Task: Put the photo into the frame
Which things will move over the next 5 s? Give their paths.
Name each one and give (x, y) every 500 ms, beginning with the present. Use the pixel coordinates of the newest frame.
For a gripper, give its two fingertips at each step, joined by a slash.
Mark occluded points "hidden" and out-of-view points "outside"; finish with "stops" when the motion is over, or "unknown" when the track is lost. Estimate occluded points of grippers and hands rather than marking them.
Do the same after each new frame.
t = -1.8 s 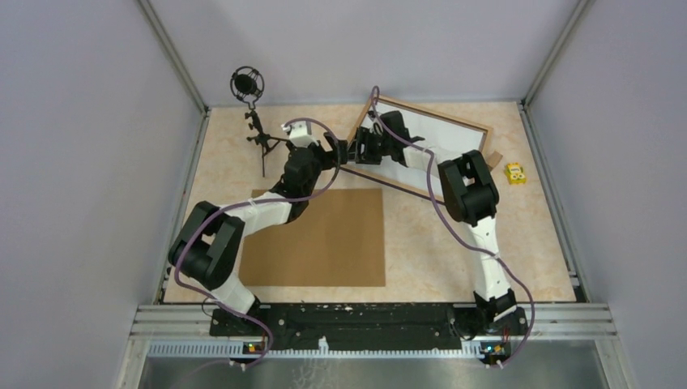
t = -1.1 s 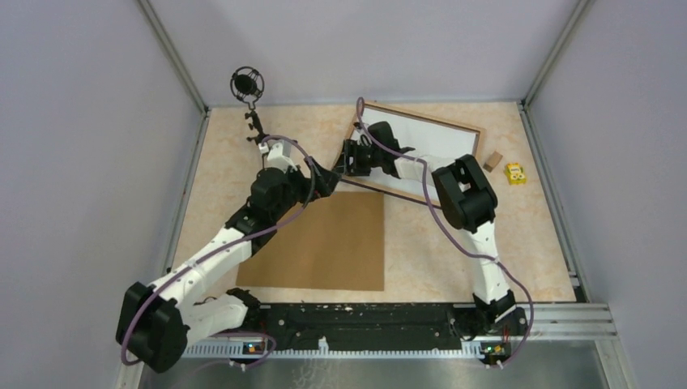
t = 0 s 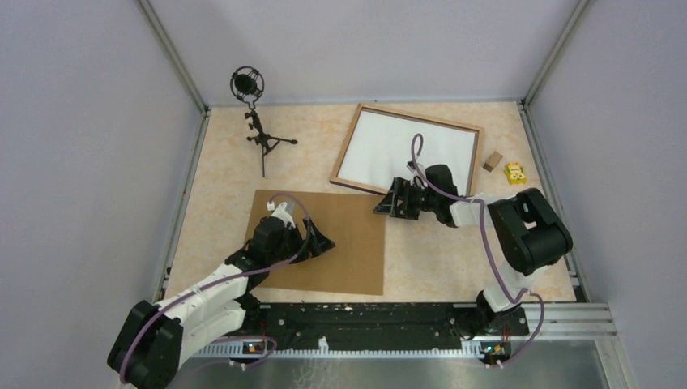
brown backing board: (316, 241) (301, 249) (290, 256) (289, 256) (289, 255) (300, 249) (310, 244) stops
robot's left gripper: (313, 250)/(333, 244) (314, 249)/(334, 242) (315, 247)/(335, 241) (301, 248)/(324, 236) (307, 247)/(327, 234) (331, 237)/(348, 226) (358, 222)/(375, 212) (359, 223)/(376, 213) (316, 213)/(340, 205) (247, 204)/(268, 184) (243, 199)/(261, 179)
robot's right gripper: (374, 210)/(389, 214) (364, 208)/(371, 214) (350, 219)/(358, 224) (352, 207)/(364, 212) (342, 207)/(352, 214) (347, 205)/(356, 214) (370, 194)/(378, 203) (382, 196)/(394, 202) (381, 209)/(391, 216) (376, 209)/(388, 216) (373, 207)/(386, 213)

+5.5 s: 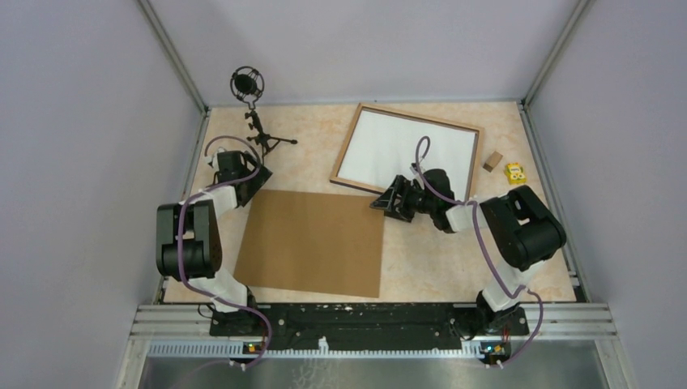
brown backing board: (313, 241) (331, 234) (344, 214) (348, 182) (351, 145) (373, 123) (406, 117) (407, 137) (407, 159) (408, 174) (398, 182)
wooden picture frame: (410, 157) (410, 157) (410, 157) (410, 157) (410, 157) (410, 157) (410, 157) (408, 159) (405, 168) (402, 178) (398, 184)
robot's left gripper: (254, 194)/(271, 174) (261, 194)/(277, 174) (272, 175)/(284, 155) (273, 140)/(285, 120) (278, 96)/(289, 77) (314, 60)/(323, 42) (341, 73)/(350, 56) (364, 89)/(373, 73) (363, 112)/(375, 99) (363, 131)/(377, 128) (361, 134)/(374, 143)
robot's right gripper: (370, 204)/(382, 212) (381, 186)/(394, 194) (394, 164)/(408, 171) (402, 135)/(417, 142) (412, 113)/(429, 121) (443, 103)/(458, 116) (471, 84)/(487, 96) (470, 99)/(488, 108) (466, 129)/(489, 135) (463, 145)/(492, 148) (454, 166)/(483, 157)

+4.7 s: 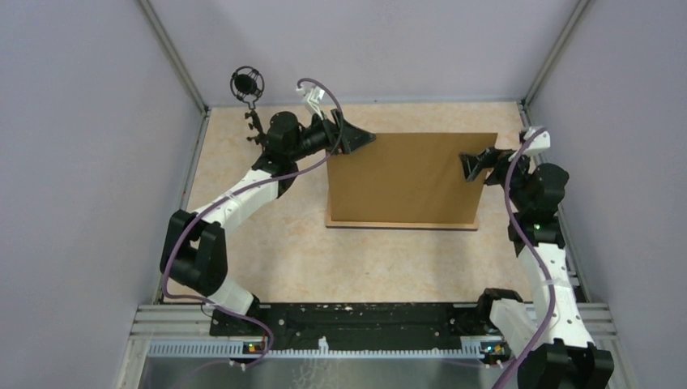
brown backing board: (408, 178) (393, 183) (388, 189) (388, 196) (389, 204) (393, 211) (395, 215) (395, 216) (395, 216) (395, 211) (390, 204)
robot's left gripper: (362, 135)/(375, 136) (365, 139)/(376, 152) (356, 153)/(366, 175) (349, 158)/(359, 180) (325, 156)/(344, 154) (284, 203)/(304, 184) (305, 234)/(323, 212) (324, 263)/(334, 244) (330, 248)/(334, 240) (334, 241)/(334, 240) (310, 207)/(310, 207)
robot's right gripper: (460, 153)/(490, 150) (449, 169)/(476, 157) (445, 183)/(472, 165) (453, 186)/(483, 176) (452, 194)/(482, 186) (451, 197)/(480, 190) (452, 198)/(480, 196) (442, 194)/(465, 202) (447, 181)/(470, 190) (460, 141)/(481, 153) (452, 117)/(475, 125)

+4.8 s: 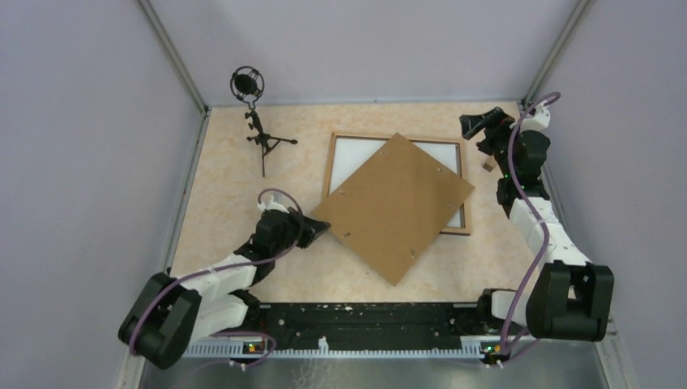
brown backing board: (394, 206) (385, 202) (377, 197) (376, 197) (376, 196) (378, 181) (389, 169) (395, 169) (397, 174) (399, 182) (401, 189)
robot's left gripper: (327, 224)/(327, 224) (306, 198)/(306, 198) (293, 206)/(304, 198) (310, 229)/(322, 215) (311, 210)/(319, 203) (314, 176)/(322, 169) (328, 143)/(336, 137) (334, 149)/(342, 143) (337, 161)/(346, 155) (337, 171)/(355, 161) (327, 167)/(351, 159)
robot's right gripper: (463, 117)/(485, 129) (432, 133)/(453, 138) (410, 153)/(430, 156) (406, 155)/(422, 158) (410, 155)/(424, 159) (426, 163)/(439, 169) (435, 167)/(449, 175) (442, 164)/(456, 172) (447, 163)/(461, 171) (445, 167)/(464, 175) (448, 173)/(473, 180)

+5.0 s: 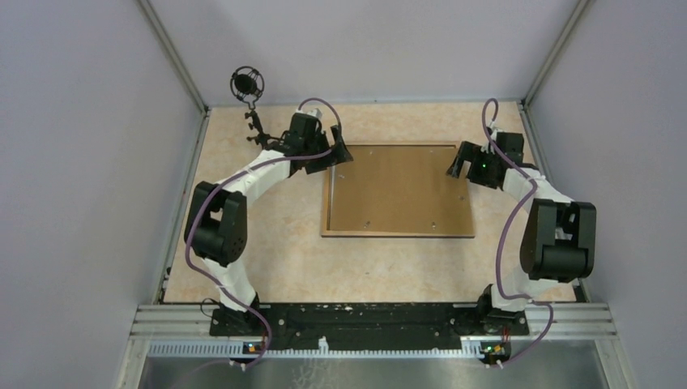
robot's left gripper: (327, 167)/(351, 159) (319, 193)/(342, 184) (321, 198)/(344, 188) (323, 197)/(345, 187) (323, 197)/(346, 187) (323, 197)/(346, 187) (323, 197)/(345, 187) (323, 197)/(345, 187) (323, 197)/(345, 187) (321, 197)/(344, 188) (364, 192)/(385, 191)
robot's right gripper: (448, 173)/(473, 180) (445, 178)/(467, 185) (444, 180)/(466, 186) (434, 177)/(456, 182) (434, 177)/(457, 182) (438, 180)/(461, 186) (442, 180)/(466, 186) (441, 180)/(464, 186) (437, 175)/(459, 181) (438, 172)/(462, 178) (452, 180)/(478, 187)

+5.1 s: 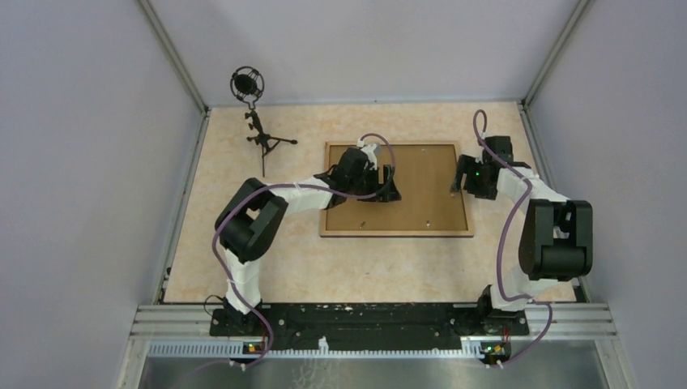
robot's right gripper: (452, 190)/(474, 195) (456, 201)/(473, 205) (454, 193)/(470, 196) (453, 191)/(468, 195) (455, 197)/(469, 200) (456, 196)/(467, 198) (459, 192)/(467, 195) stops

